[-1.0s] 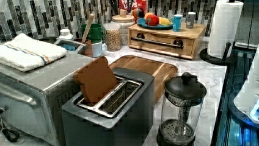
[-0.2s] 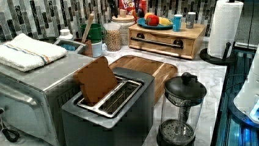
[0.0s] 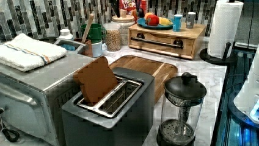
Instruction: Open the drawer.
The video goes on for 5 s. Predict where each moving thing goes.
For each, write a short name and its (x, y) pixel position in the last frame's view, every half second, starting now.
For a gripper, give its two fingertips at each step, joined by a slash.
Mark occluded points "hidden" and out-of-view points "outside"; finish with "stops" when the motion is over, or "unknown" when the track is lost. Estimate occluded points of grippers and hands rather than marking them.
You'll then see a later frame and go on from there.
black robot gripper: (118, 17)/(138, 14) (128, 14)/(142, 10) (136, 9)/(147, 5) (140, 16)/(149, 12) (142, 27)/(151, 23) (142, 39)/(151, 32) (145, 47)/(154, 41) (147, 47)/(156, 41) (146, 53)/(156, 47) (147, 53)/(157, 47) (143, 51)/(155, 46)

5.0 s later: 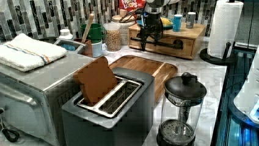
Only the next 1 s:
wooden drawer with black handle: (163, 41) (159, 45) (151, 51)
black robot gripper: (143, 51)/(155, 46) (136, 56)/(148, 50) (125, 67)/(138, 59)

